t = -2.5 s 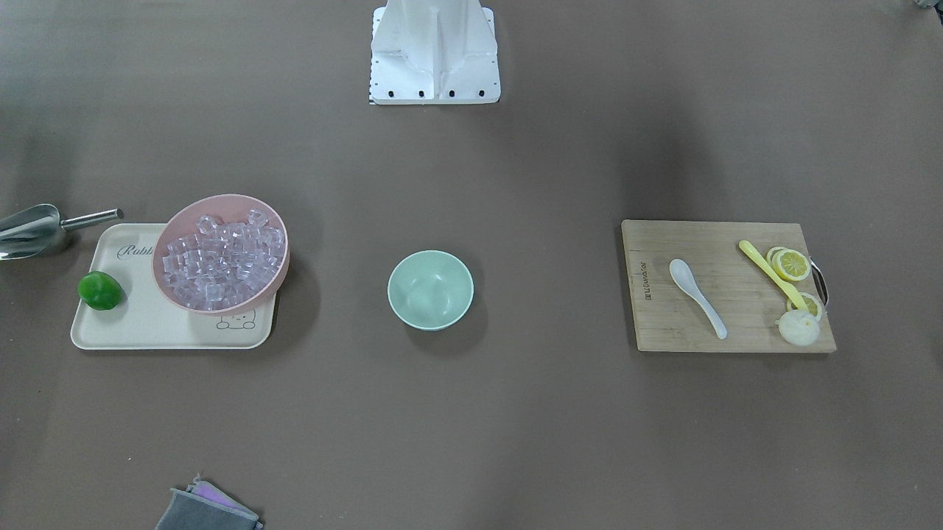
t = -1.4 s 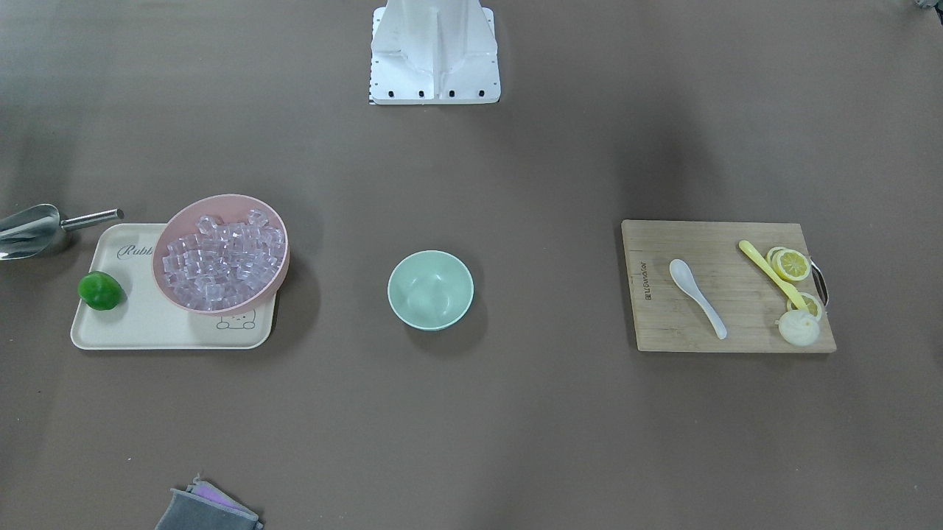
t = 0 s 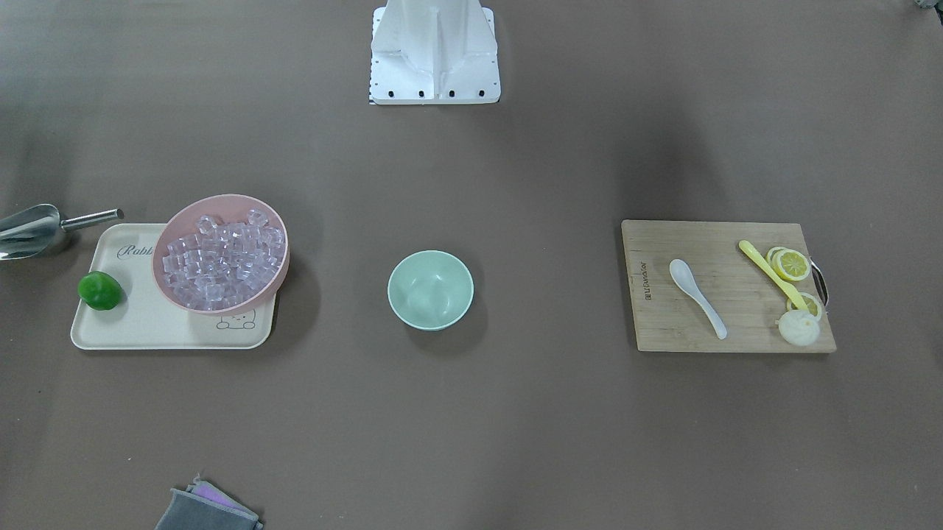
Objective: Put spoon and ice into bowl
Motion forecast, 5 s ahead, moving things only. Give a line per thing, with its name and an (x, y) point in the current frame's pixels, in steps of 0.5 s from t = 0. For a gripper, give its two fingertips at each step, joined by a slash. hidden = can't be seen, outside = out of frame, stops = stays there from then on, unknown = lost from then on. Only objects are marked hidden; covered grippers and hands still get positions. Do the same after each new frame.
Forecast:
white spoon: (695, 296) (695, 296) (695, 296) (695, 296) (695, 296) (695, 296) (697, 296) (702, 294) (707, 293) (690, 289) (673, 286)
robot's left gripper: outside outside outside/(911, 239) (847, 281)/(790, 287) (761, 301)/(710, 313) (741, 313)/(696, 324) (732, 314)/(693, 323) (721, 314)/(694, 321) (716, 312)/(707, 314) (715, 303)/(706, 304) (682, 309)/(672, 310)
robot's right gripper: outside outside outside outside outside outside outside outside outside outside (71, 206)/(10, 220)

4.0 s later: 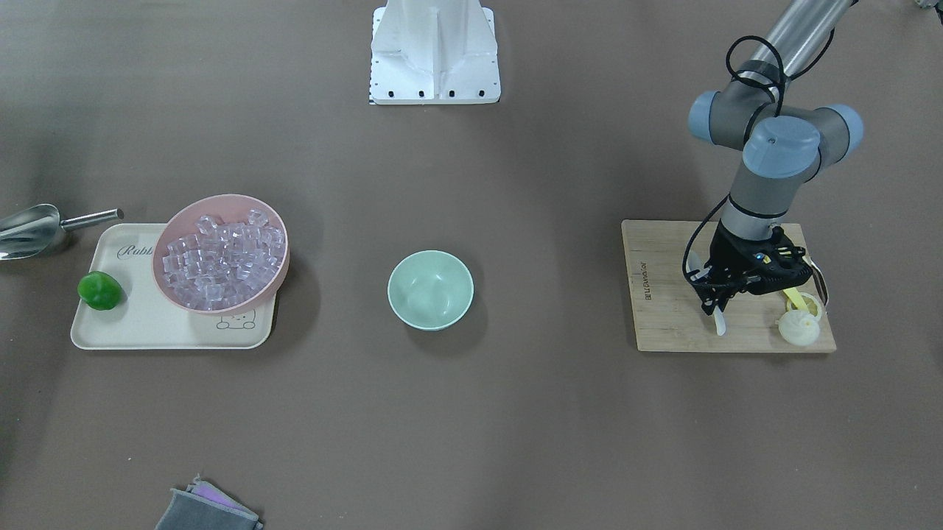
white spoon: (707, 293) (690, 289) (673, 286) (641, 280) (596, 271) (551, 263) (539, 261) stops
robot's left gripper: (716, 312)/(707, 314) (715, 303)/(706, 304) (682, 309)/(673, 310) (625, 302)/(616, 303) (579, 292)/(570, 293) (550, 288)/(540, 289) (545, 287)/(535, 288) stops
robot's right gripper: outside outside (70, 205)/(8, 219) (173, 239)/(111, 249) (221, 270)/(160, 278) (241, 288)/(185, 294) (238, 290)/(192, 294) (234, 288)/(191, 292) (229, 291)/(190, 295) stops

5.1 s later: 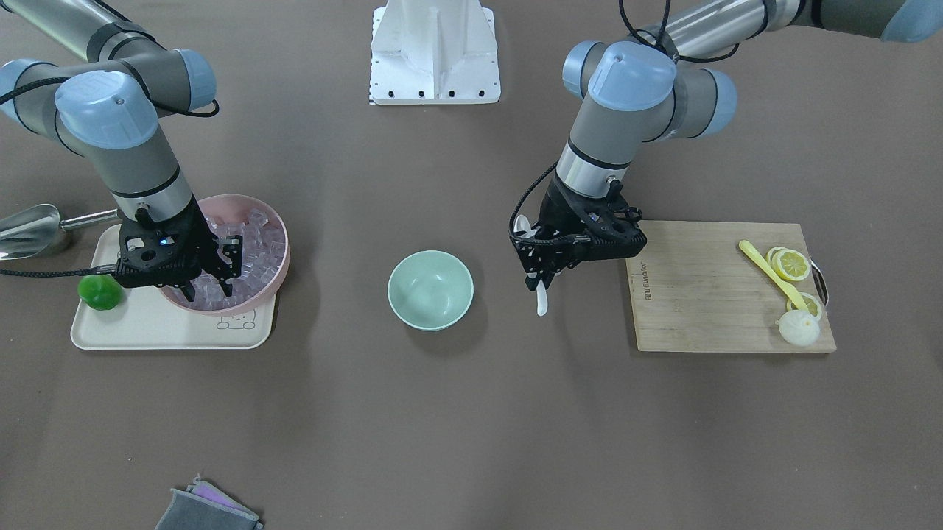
white spoon: (532, 261) (530, 261) (528, 262) (523, 261) (500, 270) (454, 296) (439, 304) (433, 306) stops
clear ice cube: (211, 292) (211, 292) (211, 292) (209, 290) (207, 280) (210, 259) (245, 257) (290, 260) (335, 263) (393, 271) (428, 280)
robot's left gripper: (539, 289)/(530, 290) (537, 289)/(527, 290) (536, 289)/(526, 290) (533, 288)/(524, 289) (502, 284)/(492, 284) (453, 322)/(443, 323) (440, 330)/(430, 331) (438, 317)/(411, 317) (554, 298)/(495, 289) (691, 291)/(628, 277) (721, 302)/(658, 290)
robot's right gripper: (229, 295)/(195, 299) (223, 298)/(199, 300) (225, 297)/(202, 300) (222, 297)/(208, 298) (215, 281)/(199, 283) (222, 260)/(206, 262) (244, 255)/(228, 257) (277, 250)/(261, 252) (338, 270)/(322, 271) (406, 281)/(391, 281) (437, 289)/(423, 289)

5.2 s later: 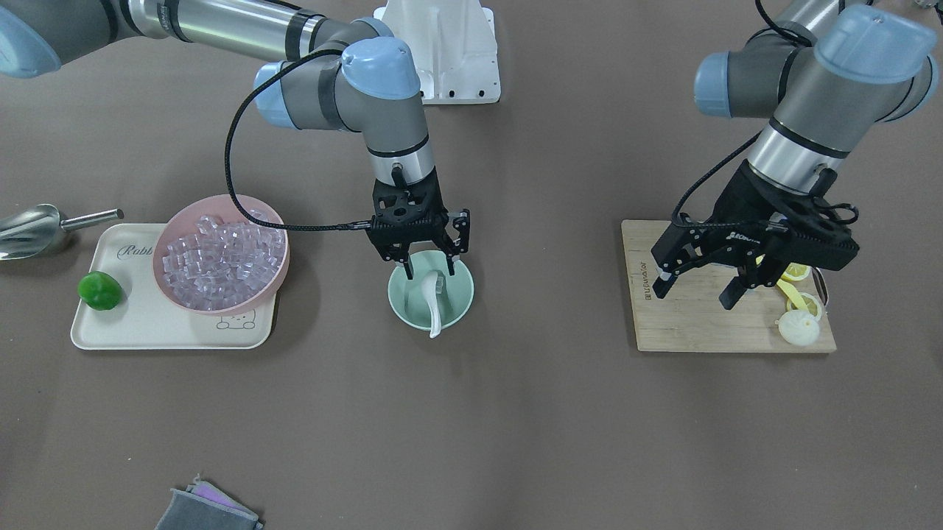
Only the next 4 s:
robot's left gripper: (722, 307)/(660, 296) (777, 319)/(710, 305) (866, 302)/(800, 292) (942, 254)/(884, 242) outside/(935, 219) outside outside outside outside
robot's right gripper: (451, 283)/(415, 285) (374, 239)/(311, 241) (148, 187)/(70, 189) outside outside outside outside stops

